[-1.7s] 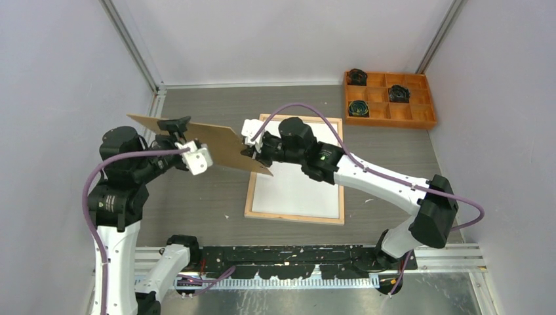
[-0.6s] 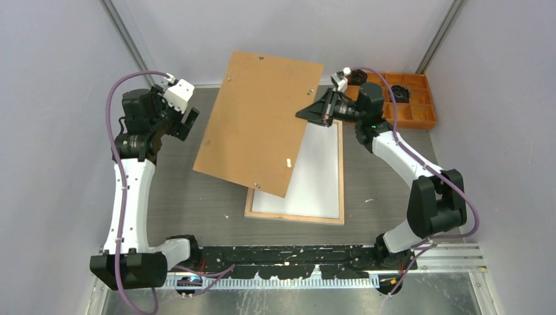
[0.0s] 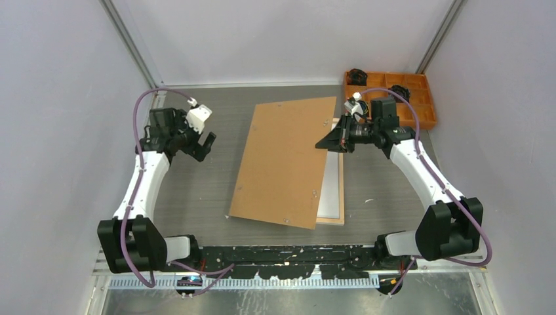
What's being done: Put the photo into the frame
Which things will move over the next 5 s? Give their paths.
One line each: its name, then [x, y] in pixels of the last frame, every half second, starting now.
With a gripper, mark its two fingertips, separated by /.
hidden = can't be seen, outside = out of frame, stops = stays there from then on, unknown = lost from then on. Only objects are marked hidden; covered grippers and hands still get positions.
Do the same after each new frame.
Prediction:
brown backing board: [285, 161] [293, 171] [301, 180] [301, 181] [298, 178] [287, 172] [273, 166] [263, 160] [262, 162] [262, 165] [262, 168]
wooden picture frame with white insert: [297, 168] [297, 168] [297, 168] [297, 168] [291, 169] [281, 171] [271, 173] [263, 174] stops
robot's left gripper: [190, 133]/[211, 149] [227, 142]/[242, 155] [250, 150]/[261, 157] [253, 150]/[260, 154] [250, 150]/[254, 153] [225, 150]/[232, 154] [208, 131]/[222, 139] [197, 152]/[208, 159] [196, 161]/[207, 169] stops
robot's right gripper: [317, 146]/[317, 146] [329, 150]/[329, 150] [334, 166]/[334, 166] [334, 167]/[334, 167] [332, 163]/[332, 164] [322, 155]/[322, 155] [300, 149]/[300, 149] [294, 146]/[294, 146] [293, 149]/[293, 149] [294, 154]/[294, 154] [293, 157]/[293, 157]

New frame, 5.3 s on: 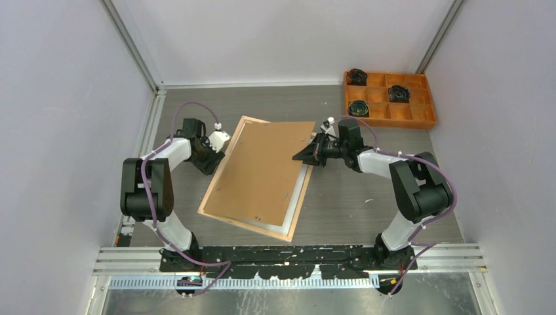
brown backing board: [262, 171] [262, 170] [262, 169] [262, 168] [262, 168] [262, 171] [262, 173] [263, 174] [266, 176] [275, 172] [275, 171]
wooden picture frame with white insert: [263, 174] [263, 174] [263, 174] [263, 173] [262, 173] [262, 173] [262, 173] [263, 174] [266, 176] [275, 172] [275, 171]
robot's left gripper: [202, 163]/[212, 172] [203, 163]/[212, 172] [204, 163]/[212, 172] [204, 163]/[212, 173] [205, 164]/[213, 173] [207, 167]/[213, 174] [206, 170]/[212, 177] [206, 172]/[212, 178] [211, 173]/[217, 179] [223, 174]/[228, 181] [222, 164]/[229, 173]
robot's right gripper: [293, 159]/[294, 159] [294, 157]/[294, 157] [293, 155]/[293, 155] [293, 155]/[294, 155] [294, 154]/[294, 154] [290, 155]/[290, 155] [291, 155]/[308, 164] [308, 158]/[330, 165] [300, 155]/[316, 169] [306, 135]/[320, 150] [314, 126]/[331, 139]

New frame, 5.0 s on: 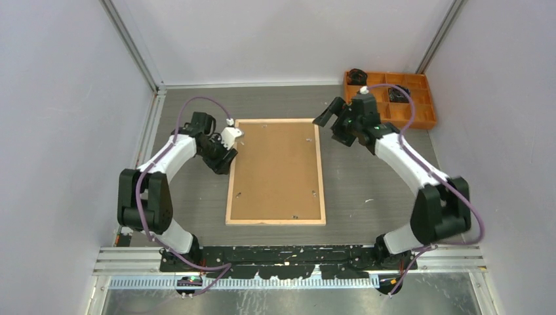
robot's left gripper: [221, 164]/[228, 172] [223, 167]/[228, 170] [226, 170]/[231, 172] [228, 173]/[230, 174] [229, 173]/[230, 174] [229, 173]/[230, 174] [229, 173]/[230, 174] [229, 173]/[230, 174] [229, 173]/[230, 174] [228, 159]/[231, 160] [232, 158]/[234, 158]
robot's right gripper: [316, 122]/[333, 136] [266, 162]/[281, 165] [236, 187]/[247, 189] [234, 188]/[244, 190] [232, 193]/[241, 195] [233, 193]/[241, 196] [231, 193]/[238, 195] [230, 193]/[235, 195] [230, 192]/[235, 193] [248, 155]/[256, 158] [251, 141]/[257, 144]

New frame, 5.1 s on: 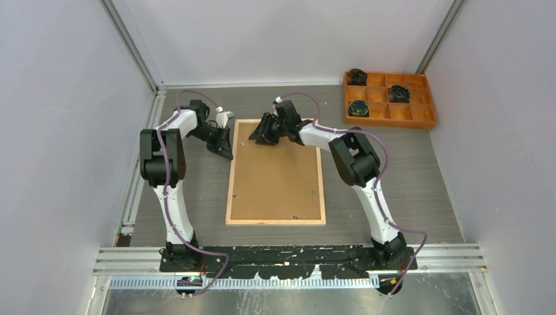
robot's left gripper: [233, 158]/[234, 158] [233, 158]/[234, 158] [234, 159]/[235, 159] [234, 159]/[235, 159] [234, 159]/[235, 159] [231, 161]/[233, 161] [228, 180]/[230, 182] [232, 190]/[234, 193] [253, 204]/[259, 214] [220, 140]/[231, 149] [205, 141]/[208, 141]
robot's right gripper: [249, 140]/[255, 143] [244, 141]/[249, 144] [240, 143]/[244, 145] [238, 144]/[241, 146] [236, 143]/[240, 145] [251, 134]/[263, 145] [307, 135]/[325, 146] [298, 130]/[315, 142] [274, 116]/[292, 124] [300, 119]/[322, 127] [322, 177]/[342, 190]

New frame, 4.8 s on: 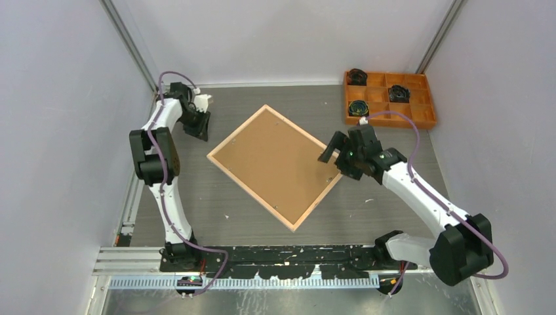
robot's left gripper: [203, 138]/[208, 139] [211, 147]/[214, 147] [211, 164]/[214, 165] [222, 185]/[224, 187] [222, 171]/[226, 172] stops
robot's right gripper: [320, 159]/[341, 171] [318, 175]/[337, 188] [321, 161]/[339, 175] [327, 145]/[346, 158] [274, 150]/[290, 156] [236, 166]/[247, 169] [228, 171]/[238, 174] [225, 174]/[234, 177] stops

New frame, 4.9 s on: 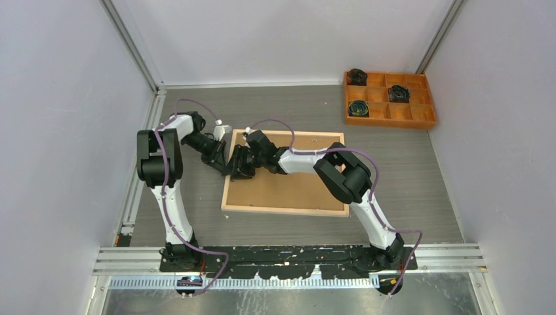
brown backing board: [286, 171] [286, 171] [285, 172] [285, 172] [286, 172] [286, 172] [283, 168] [277, 165] [275, 163] [278, 165] [282, 168]
wooden picture frame with white insert: [286, 171] [286, 171] [285, 172] [285, 172] [286, 172] [286, 172] [283, 168] [277, 165] [275, 163] [278, 165] [282, 168]
robot's left gripper: [226, 171]/[226, 172] [226, 172]/[226, 172] [226, 172]/[226, 172] [226, 172]/[226, 172] [220, 173]/[222, 174] [222, 187]/[224, 188] [225, 196]/[226, 197] [238, 213]/[239, 215] [239, 186]/[243, 194] [201, 152]/[204, 153] [212, 165]/[213, 166]
robot's right gripper: [222, 176]/[230, 179] [225, 173]/[233, 176] [222, 177]/[231, 180] [223, 172]/[235, 176] [310, 122]/[327, 135] [337, 152]/[354, 166] [322, 135]/[338, 149] [287, 109]/[304, 119] [306, 108]/[326, 118] [317, 158]/[335, 173] [310, 162]/[326, 177]

